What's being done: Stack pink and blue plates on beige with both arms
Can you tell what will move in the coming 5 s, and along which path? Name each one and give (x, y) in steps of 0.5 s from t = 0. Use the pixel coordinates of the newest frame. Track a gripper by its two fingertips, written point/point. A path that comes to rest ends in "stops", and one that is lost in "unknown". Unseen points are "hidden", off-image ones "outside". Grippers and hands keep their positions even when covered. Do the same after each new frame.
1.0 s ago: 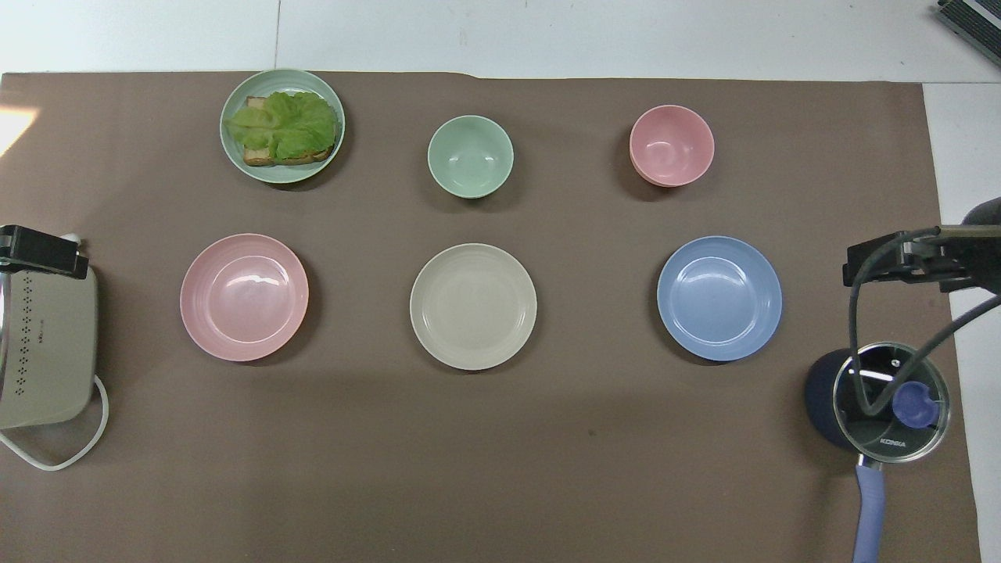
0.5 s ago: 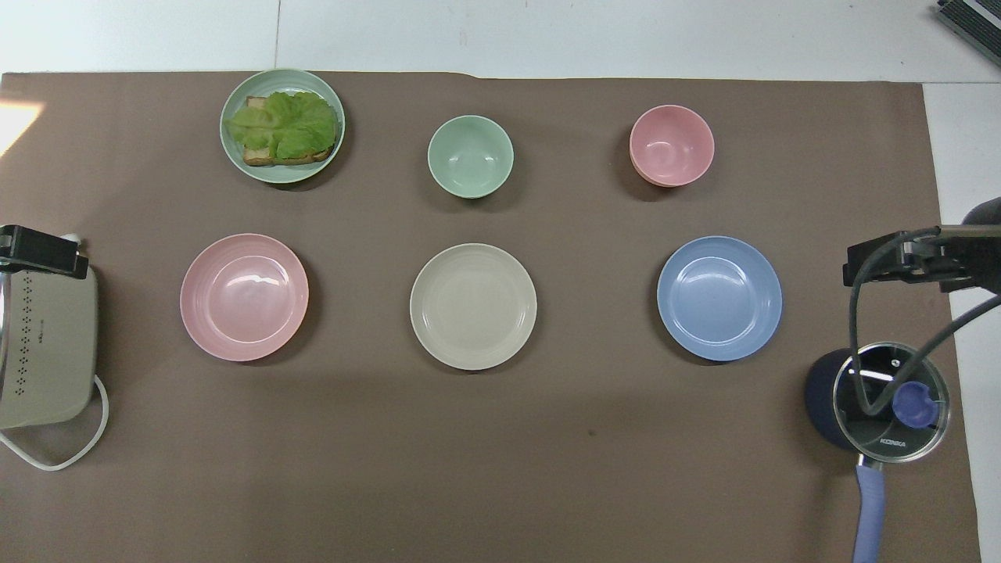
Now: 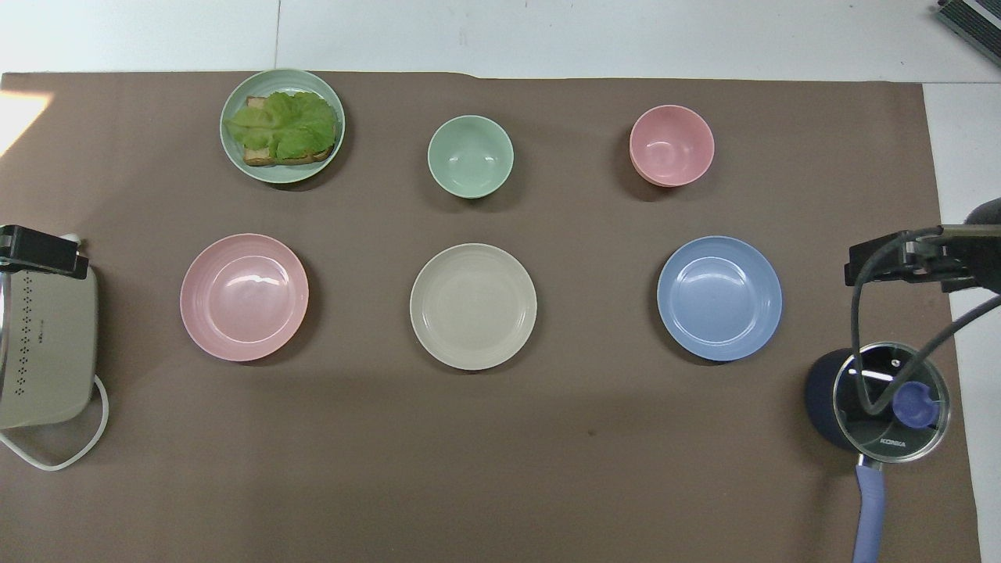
pink plate: (244, 297) (244, 297) (244, 297) (244, 297) (244, 297) (244, 297) (244, 302) (271, 306) (389, 306) (460, 312) (471, 308)
robot's left gripper: (76, 267)/outside (78, 266)/outside (101, 275)/(16, 274) (160, 296)/(91, 298) (205, 298)/(147, 307) (215, 311)/(162, 322) (191, 320)/(182, 323) (190, 321)/(186, 322) (327, 325)/(324, 326) (409, 331)/(406, 332) (427, 318)/(399, 327)
robot's right gripper: (947, 282)/(856, 276) (947, 282)/(857, 276) (948, 282)/(858, 275) (949, 282)/(858, 275) (955, 282)/(864, 275) (928, 263)/(844, 255) (870, 270)/(797, 265) (807, 271)/(749, 274) (809, 285)/(759, 291) (780, 292)/(766, 293) (773, 292)/(771, 293)

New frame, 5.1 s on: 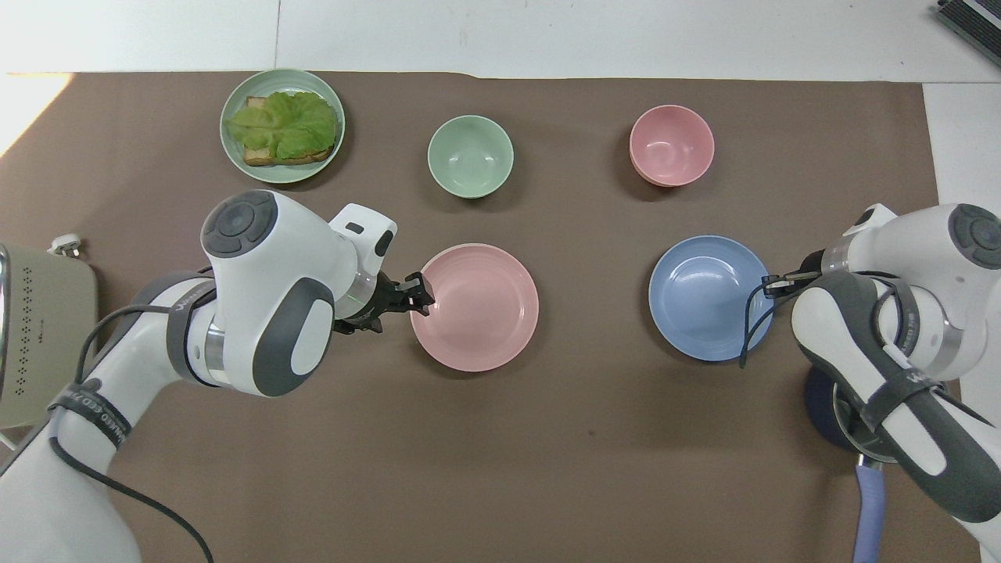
blue plate: (712, 297) (696, 275) (609, 280) (527, 293) (498, 300) (480, 303) stops
robot's left gripper: (423, 308)/(383, 323) (243, 255)/(182, 269) (163, 217)/(87, 214) (122, 213)/(40, 213) (121, 214)/(39, 213) (121, 214)/(39, 214) (121, 214)/(40, 214) (121, 214)/(40, 214) (125, 228)/(44, 227) (124, 233)/(41, 230) (117, 233)/(33, 231)
robot's right gripper: (771, 291)/(769, 292) (767, 265)/(763, 266) (679, 271)/(675, 271) (595, 291)/(591, 291) (567, 292)/(563, 292) (544, 297)/(535, 297) (568, 291)/(516, 290) (691, 248)/(628, 240) (838, 243)/(765, 225) (924, 251)/(836, 235) (960, 267)/(866, 258)

